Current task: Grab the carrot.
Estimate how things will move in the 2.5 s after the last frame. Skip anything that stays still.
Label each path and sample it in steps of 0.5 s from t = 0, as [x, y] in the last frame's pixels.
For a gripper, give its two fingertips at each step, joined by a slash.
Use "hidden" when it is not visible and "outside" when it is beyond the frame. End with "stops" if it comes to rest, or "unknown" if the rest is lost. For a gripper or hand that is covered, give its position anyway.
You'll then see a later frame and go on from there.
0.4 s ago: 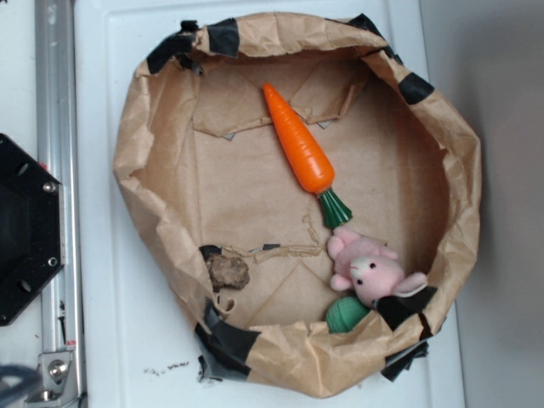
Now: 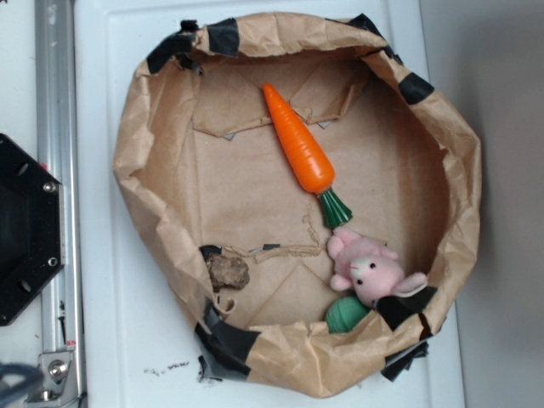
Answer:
orange toy carrot: [308, 157] [308, 157] [308, 157] [308, 157] [328, 150] [349, 156]
robot's right gripper: outside [234, 143]/[202, 248] [325, 154]/[280, 218] [326, 110]/[278, 162] [322, 111]/[296, 148] [337, 120]/[315, 168]

